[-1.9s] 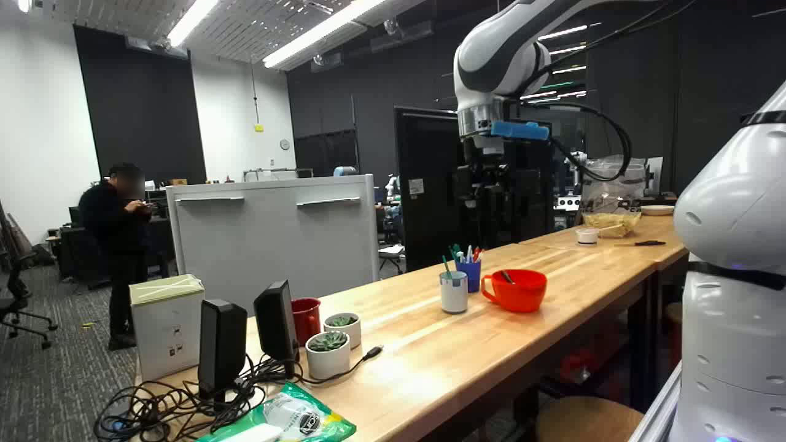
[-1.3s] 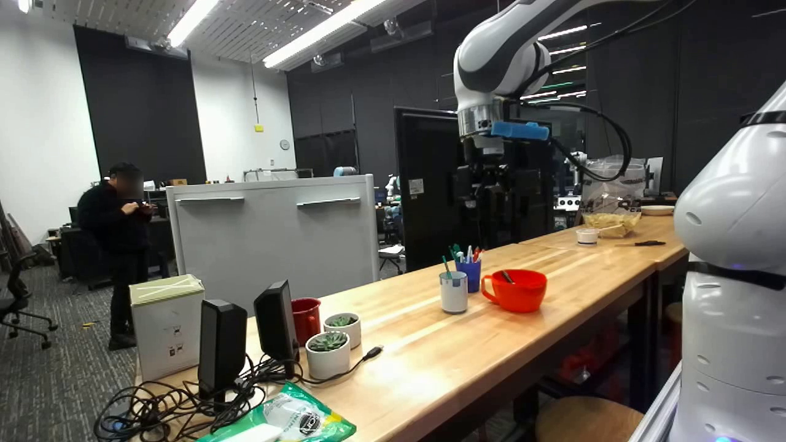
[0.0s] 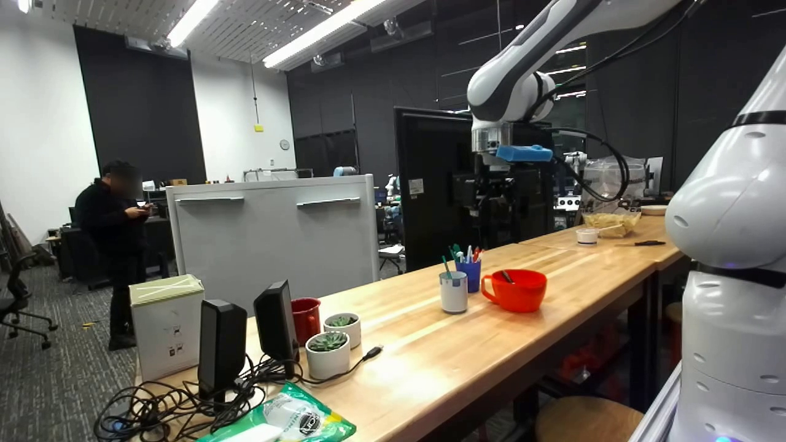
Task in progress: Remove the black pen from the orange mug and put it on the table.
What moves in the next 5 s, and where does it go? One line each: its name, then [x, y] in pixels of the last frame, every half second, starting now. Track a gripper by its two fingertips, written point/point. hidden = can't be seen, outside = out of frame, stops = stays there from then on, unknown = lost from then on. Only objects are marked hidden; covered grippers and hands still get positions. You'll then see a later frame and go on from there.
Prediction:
gripper: [503, 224]/[478, 228] [516, 231]/[492, 237] [519, 233]/[495, 239] [521, 241]/[496, 247] [527, 256]/[501, 262] [530, 269]/[504, 274] [528, 277]/[502, 281] [527, 283]/[502, 287] [526, 287]/[504, 291] [516, 291]/[509, 292] [513, 288]/[509, 289]

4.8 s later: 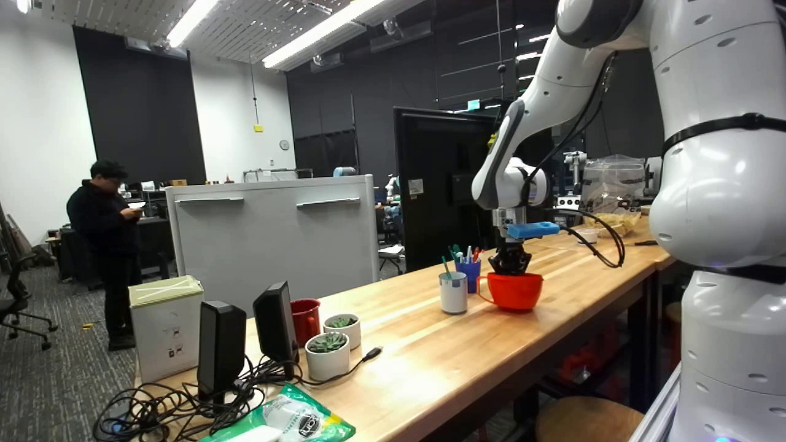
black and grey pen: [517, 286] [516, 285] [515, 282] [515, 271] [515, 263] [504, 252] [496, 247] [494, 247] [493, 247] [489, 246] [475, 244]
gripper: [513, 290]/[509, 290] [512, 286]/[508, 287] [510, 284]/[506, 285] [512, 273]/[508, 275] [507, 262]/[503, 264] [495, 252]/[491, 254] [484, 250]/[480, 252] [483, 250]/[479, 252] [483, 250]/[479, 252] [479, 248]/[476, 250] [465, 247]/[462, 249]

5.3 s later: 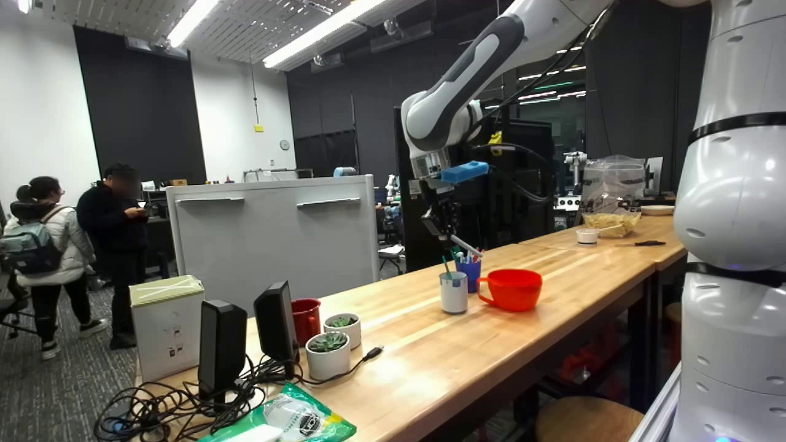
black and grey pen: [463, 243] [436, 246] [411, 255] [409, 257] [409, 258] [410, 266] [407, 279] [406, 291] [409, 302] [410, 307] [411, 312]
gripper: [452, 247]/[449, 249] [427, 251]/[424, 253] [403, 259]/[400, 260] [400, 260]/[397, 262] [401, 262]/[397, 263] [401, 269]/[397, 271] [397, 281]/[393, 282] [397, 291]/[393, 293] [400, 303]/[396, 305] [402, 312]/[399, 314] [403, 314]/[399, 316]

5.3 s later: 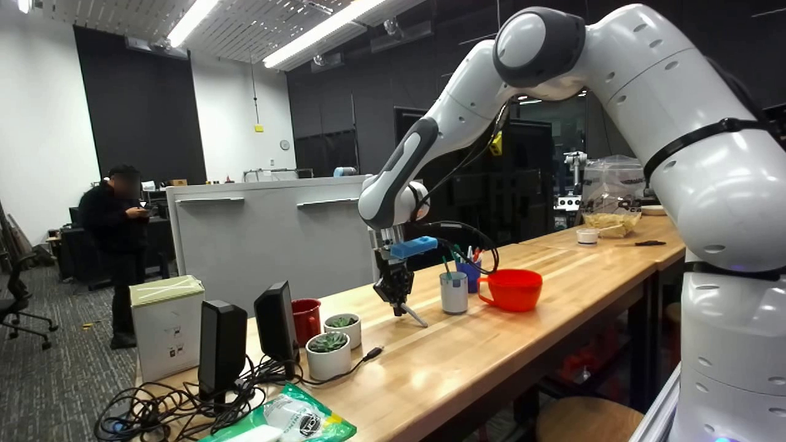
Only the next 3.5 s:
gripper: [402, 314]/[399, 316] [405, 312]/[397, 317] [406, 306]/[387, 316] [398, 290]/[376, 302] [401, 268]/[375, 279] [416, 257]/[387, 268] [443, 235]/[420, 245] [456, 210]/[439, 215]

